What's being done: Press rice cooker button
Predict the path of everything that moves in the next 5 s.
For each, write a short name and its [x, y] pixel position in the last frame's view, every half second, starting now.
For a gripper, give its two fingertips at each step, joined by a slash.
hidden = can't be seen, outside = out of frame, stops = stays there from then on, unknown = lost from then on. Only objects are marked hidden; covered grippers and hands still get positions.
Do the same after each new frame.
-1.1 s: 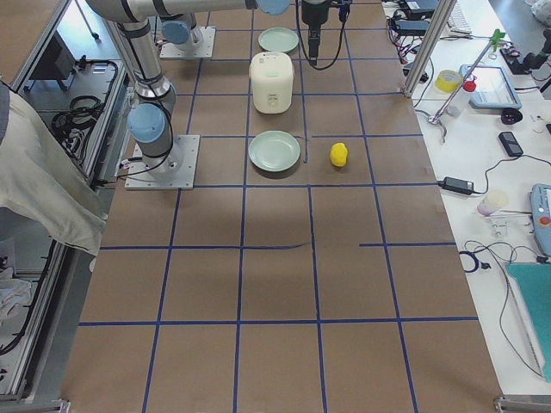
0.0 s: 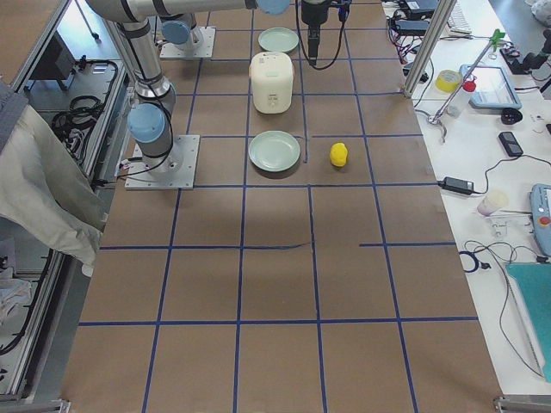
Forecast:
cream rice cooker lid: [271, 66] [271, 66] [271, 66] [271, 66] [271, 66] [271, 66] [271, 66] [271, 66] [271, 59] [270, 47] [270, 37]
black robot gripper: [313, 64]/[313, 62] [311, 64]/[311, 63] [298, 66]/[298, 64] [286, 68]/[286, 66] [277, 71]/[277, 69] [270, 73]/[270, 71] [270, 75]/[270, 73] [270, 75]/[270, 73] [280, 71]/[280, 69] [295, 65]/[295, 64] [308, 63]/[308, 61]

